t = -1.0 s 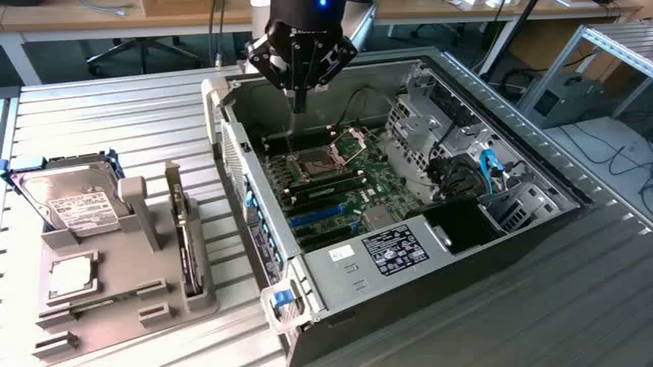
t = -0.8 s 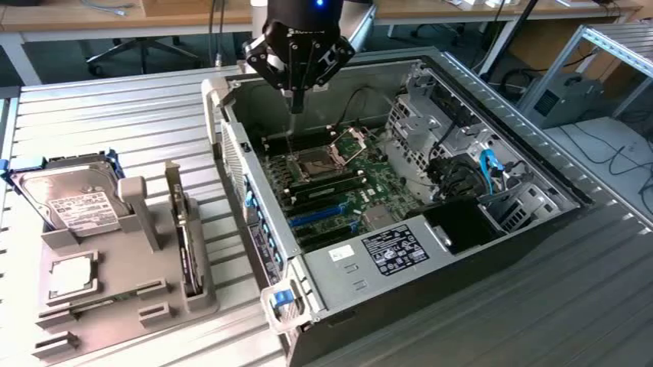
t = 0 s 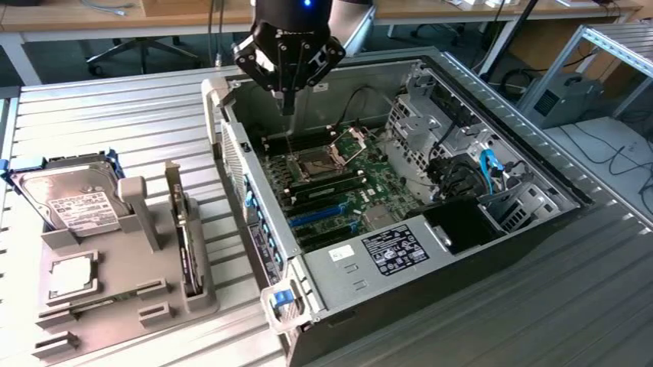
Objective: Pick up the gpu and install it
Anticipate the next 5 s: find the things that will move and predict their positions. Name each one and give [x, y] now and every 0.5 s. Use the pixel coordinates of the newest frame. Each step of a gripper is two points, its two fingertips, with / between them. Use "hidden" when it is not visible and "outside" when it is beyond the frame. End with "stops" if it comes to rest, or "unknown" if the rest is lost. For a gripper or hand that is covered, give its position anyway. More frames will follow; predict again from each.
gripper: [288, 110]/[287, 110] [282, 111]/[282, 111] [278, 112]/[277, 112] [274, 112]/[273, 112] [271, 113]/[270, 113] [269, 113]/[268, 113] [267, 114]/[266, 114] [265, 114]/[264, 114] [263, 114]/[262, 114] [260, 115]/[260, 115] [257, 115]/[257, 115]

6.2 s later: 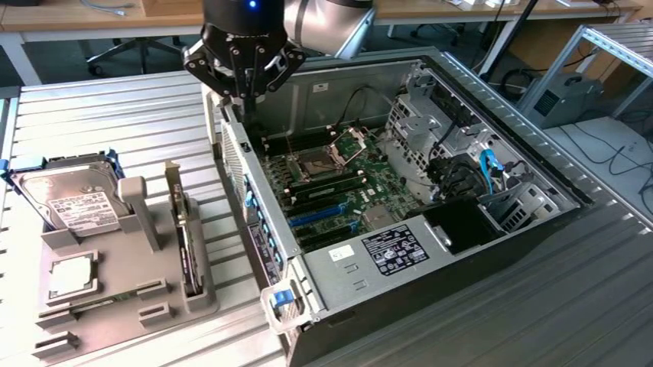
gripper: [250, 117]/[249, 117] [245, 117]/[245, 117] [243, 118]/[243, 118] [240, 118]/[240, 118] [237, 119]/[237, 119] [235, 119]/[235, 119] [233, 120]/[233, 120] [231, 120]/[231, 120] [229, 120]/[229, 120] [227, 121]/[226, 121] [224, 121]/[224, 121]

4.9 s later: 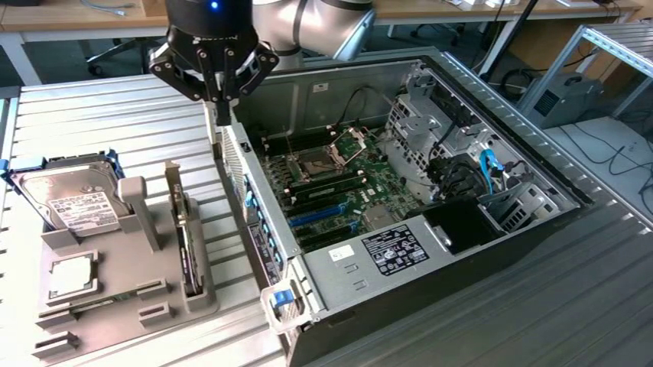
gripper: [225, 121]/[224, 121] [222, 122]/[221, 122] [218, 122]/[218, 122] [214, 123]/[214, 123] [211, 124]/[210, 124] [206, 124]/[206, 124] [201, 125]/[201, 125] [198, 126]/[197, 126] [195, 127]/[194, 127] [192, 127]/[192, 127] [189, 128]/[189, 128]

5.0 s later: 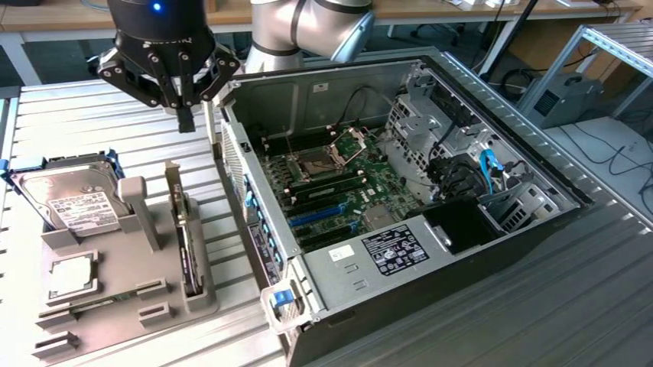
gripper: [189, 128]/[189, 128] [185, 128]/[185, 129] [181, 129]/[180, 129] [176, 130]/[175, 130] [171, 131]/[171, 131] [167, 132]/[167, 132] [167, 132]/[166, 132] [167, 133]/[166, 133] [167, 135]/[166, 135] stops

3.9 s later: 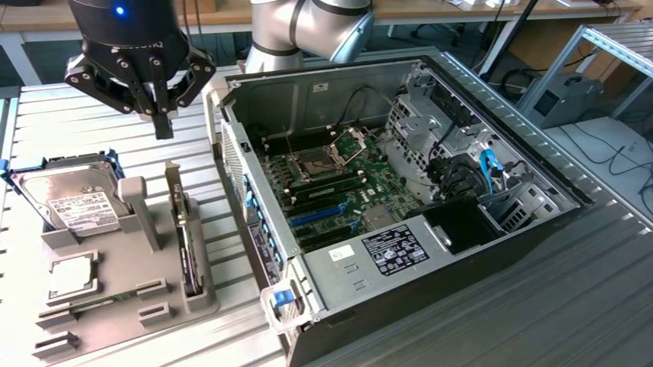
gripper: [167, 135]/[166, 135] [167, 137]/[166, 137] [167, 139]/[166, 139] [167, 140]/[166, 141] [167, 142]/[166, 142] [167, 143]/[166, 143] [166, 144]/[166, 144] [166, 145]/[166, 145] stops

